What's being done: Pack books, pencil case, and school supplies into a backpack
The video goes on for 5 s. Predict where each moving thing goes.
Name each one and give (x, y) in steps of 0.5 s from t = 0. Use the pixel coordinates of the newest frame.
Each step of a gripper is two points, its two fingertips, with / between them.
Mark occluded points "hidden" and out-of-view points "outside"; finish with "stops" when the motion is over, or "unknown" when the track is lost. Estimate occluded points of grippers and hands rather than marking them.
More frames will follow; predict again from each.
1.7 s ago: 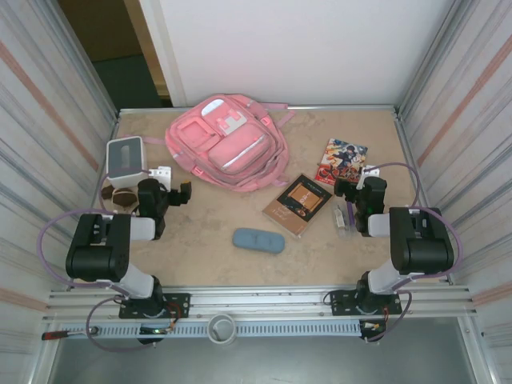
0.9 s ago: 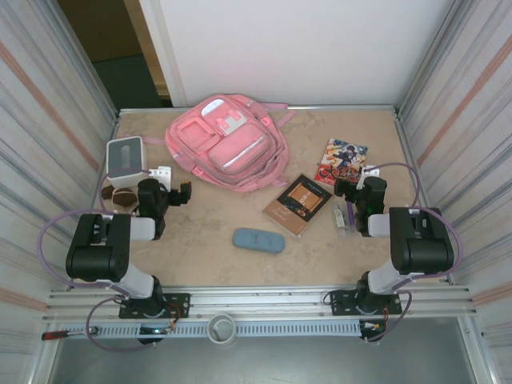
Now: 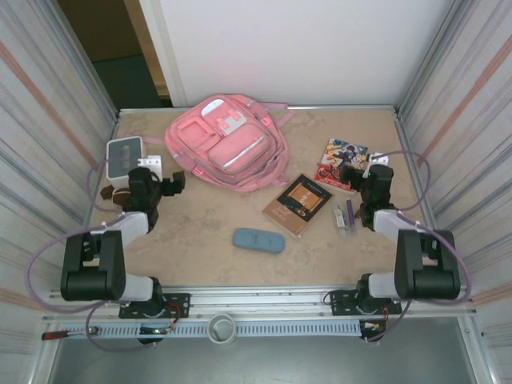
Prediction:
pink backpack: (227, 142) (227, 142) (227, 142) (222, 144) (214, 146) (211, 146) (211, 146) (214, 146) (219, 146) (224, 146) (225, 146)
robot's left gripper: (151, 170)/(179, 170) (190, 174)/(215, 170) (208, 184)/(229, 179) (213, 186)/(233, 181) (188, 183)/(207, 174) (170, 182)/(189, 170) (186, 193)/(205, 182) (188, 197)/(207, 186) (183, 178)/(201, 166) (161, 163)/(178, 149) (177, 174)/(197, 164)
robot's right gripper: (351, 165)/(378, 171) (320, 153)/(347, 161) (282, 152)/(298, 159) (277, 162)/(281, 164) (241, 181)/(246, 183) (267, 149)/(280, 155) (252, 153)/(263, 160) (257, 162)/(257, 162) (245, 172)/(247, 173) (254, 163)/(265, 167) (267, 156)/(277, 163)

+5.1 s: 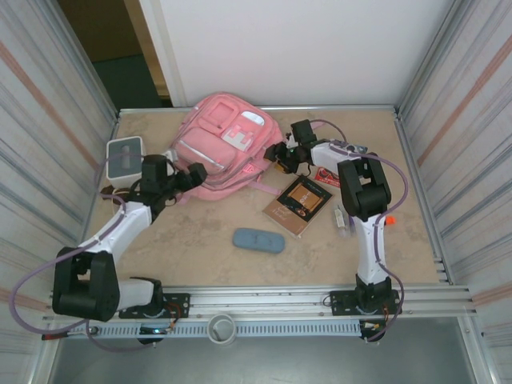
robot's left gripper: (183, 177)/(203, 169) (200, 197)/(219, 194) (197, 196)/(216, 191) (186, 187)/(206, 182) (213, 199)/(227, 205) (225, 190)/(235, 195) (229, 181)/(239, 183) (234, 179)/(235, 179) (223, 184)/(223, 184) (212, 188)/(213, 188) (214, 191)/(218, 191)
robot's right gripper: (265, 157)/(274, 164) (266, 158)/(266, 158) (263, 157)/(263, 157) (255, 164)/(255, 164) (246, 165)/(246, 165) (246, 163)/(246, 163) (246, 163)/(246, 163) (246, 163)/(246, 163) (247, 165)/(247, 165) (249, 167)/(249, 167) (251, 168)/(251, 168)

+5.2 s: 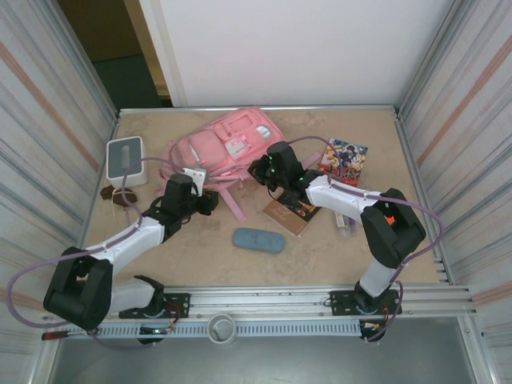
pink backpack: (222, 149) (222, 150) (222, 150) (222, 150) (222, 149) (223, 149) (226, 150) (227, 152) (231, 154) (236, 154) (239, 154)
robot's left gripper: (208, 190)/(217, 192) (197, 187)/(216, 191) (211, 183)/(230, 193) (224, 182)/(226, 183) (217, 180)/(218, 180) (211, 183)/(213, 183) (199, 182)/(200, 182) (222, 186)/(224, 186) (232, 189)/(233, 189) (218, 188)/(219, 188) (212, 188)/(214, 188)
robot's right gripper: (250, 167)/(250, 167) (250, 165)/(250, 165) (251, 165)/(251, 165) (252, 164)/(252, 164) (249, 164)/(249, 164) (253, 164)/(253, 164) (258, 163)/(258, 163) (267, 146)/(274, 153) (251, 174)/(265, 186) (261, 173)/(262, 174) (274, 160)/(293, 164)

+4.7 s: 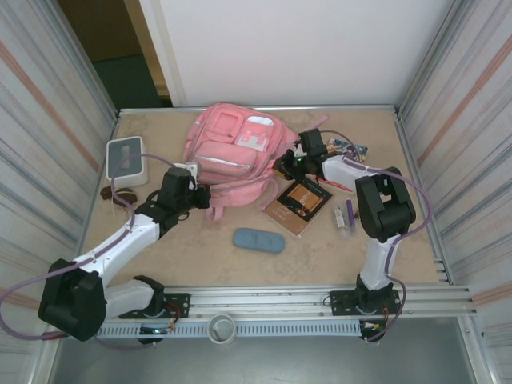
pink backpack: (238, 154) (239, 154) (240, 155) (240, 156) (243, 157) (244, 160) (241, 162) (237, 163) (237, 166) stops
robot's left gripper: (208, 187)/(209, 187) (215, 182)/(216, 182) (217, 182)/(218, 182) (199, 181)/(200, 181) (209, 183)/(210, 183) (218, 184)/(219, 184) (207, 182)/(208, 182) (184, 176)/(185, 176) (164, 170)/(177, 163) (197, 165)/(219, 166) (238, 175)/(254, 194)
robot's right gripper: (273, 167)/(275, 169) (252, 171)/(276, 160) (236, 191)/(246, 178) (254, 186)/(255, 185) (264, 184)/(274, 175) (231, 190)/(243, 175) (240, 188)/(240, 187) (242, 187)/(242, 187) (240, 191)/(245, 186) (271, 165)/(292, 163) (294, 174)/(315, 178)

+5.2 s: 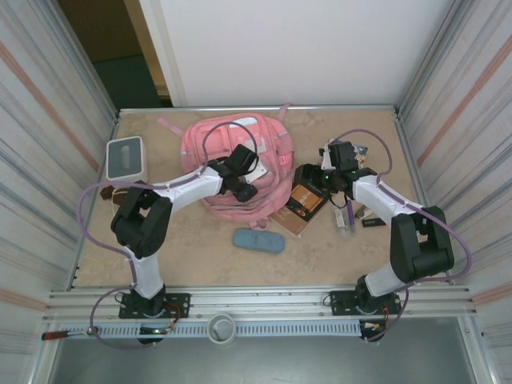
pink backpack: (238, 168) (226, 157) (218, 155) (212, 160) stops
brown and black book: (298, 205) (298, 205) (298, 205) (298, 205) (298, 205) (298, 205) (296, 204) (296, 192) (284, 173) (256, 165) (246, 152)
robot's left gripper: (241, 178)/(250, 190) (220, 152)/(221, 153) (218, 148)/(219, 149) (205, 156)/(216, 163) (266, 182)/(280, 189) (267, 195)/(282, 199) (271, 202)/(283, 205) (269, 201)/(283, 205) (244, 163)/(261, 168) (247, 167)/(251, 167) (232, 154)/(233, 155)
robot's right gripper: (298, 175)/(318, 180) (301, 176)/(321, 182) (294, 186)/(315, 191) (301, 191)/(323, 198) (304, 200)/(323, 213) (302, 202)/(318, 213) (308, 203)/(313, 207) (310, 192)/(312, 193) (301, 158)/(303, 159) (277, 161)/(278, 161) (272, 147)/(283, 151)

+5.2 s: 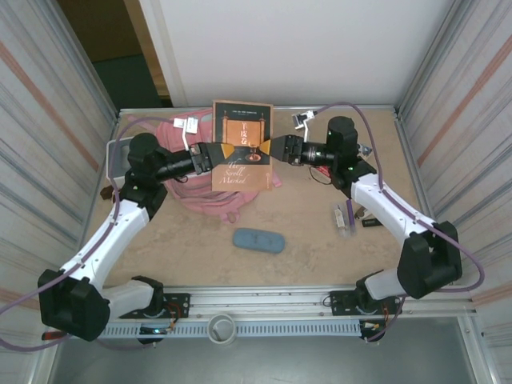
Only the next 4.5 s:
pink backpack: (209, 161) (209, 161) (209, 161) (209, 161) (209, 161) (211, 159) (215, 159) (218, 155) (218, 153) (221, 156)
brown and black book: (242, 146) (244, 141) (302, 142) (301, 150) (298, 154) (293, 162) (258, 169) (235, 155) (225, 151) hidden
robot's left gripper: (232, 147)/(233, 148) (230, 142)/(232, 141) (198, 146)/(220, 150) (203, 165)/(222, 182) (211, 169)/(222, 180) (218, 158)/(219, 158) (210, 134)/(211, 134) (213, 129)/(213, 130) (218, 127)/(218, 127) (220, 132)/(220, 132)
robot's right gripper: (262, 145)/(270, 148) (259, 138)/(259, 138) (313, 137)/(314, 138) (312, 144)/(313, 146) (309, 148)/(310, 150) (307, 156)/(309, 158) (264, 166)/(266, 167) (241, 144)/(243, 146) (232, 133)/(239, 141) (270, 143)/(283, 151)

